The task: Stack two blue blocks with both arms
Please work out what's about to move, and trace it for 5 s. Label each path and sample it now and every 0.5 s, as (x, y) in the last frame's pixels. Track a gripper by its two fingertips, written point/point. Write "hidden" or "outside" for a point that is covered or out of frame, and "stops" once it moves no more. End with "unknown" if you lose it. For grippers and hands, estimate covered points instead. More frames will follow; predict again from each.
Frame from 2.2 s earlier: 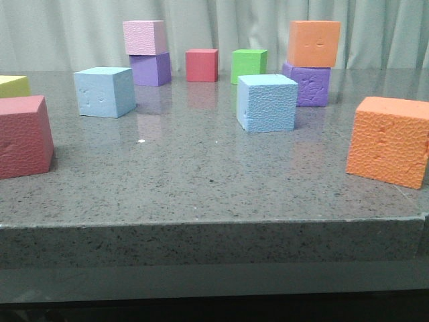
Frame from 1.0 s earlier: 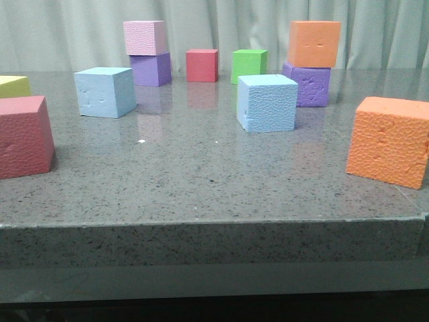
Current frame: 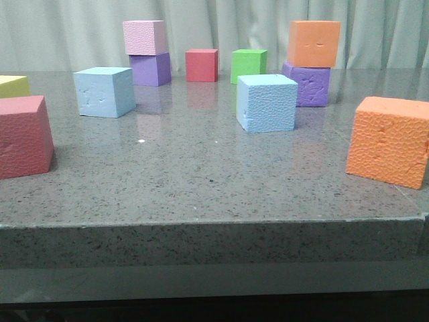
textured light blue foam block: (267, 103) (267, 103) (267, 103) (267, 103) (267, 103) (267, 103) (267, 103) (267, 103) (267, 96) (268, 85) (237, 92)
robot's right gripper: outside outside outside outside outside outside (297, 5)/(344, 6) (235, 33)/(279, 43) (232, 72)/(275, 80) (234, 75)/(270, 81) (184, 38)/(225, 48)

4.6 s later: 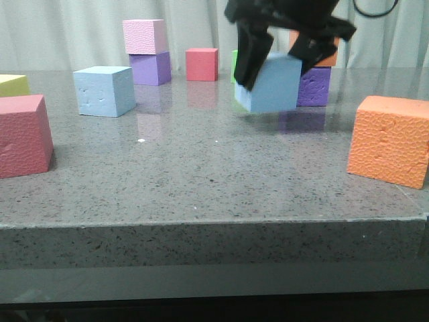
textured light blue foam block: (268, 82) (229, 94) (197, 108) (197, 121) stops
robot's left gripper: outside outside outside outside outside outside outside outside outside (78, 0)/(118, 1) (95, 38)/(132, 38)
robot's right gripper: (234, 60)/(270, 67) (165, 46)/(208, 55) (157, 87)/(200, 93) (155, 101)/(205, 106) (181, 8)/(216, 21) outside outside outside stops

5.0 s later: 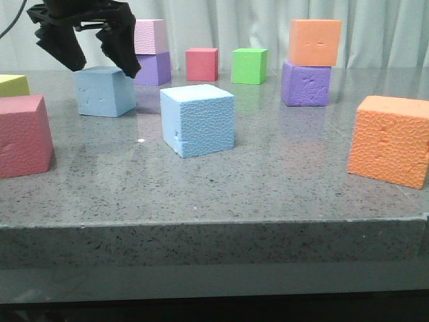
smooth light blue foam block: (105, 92) (105, 92) (105, 53) hidden hidden (195, 43) (196, 59) (196, 65) stops
robot's left gripper: (95, 39)/(132, 40) (101, 53)/(130, 53) (100, 15)/(126, 14) outside outside outside (192, 9)/(226, 7) outside outside outside outside

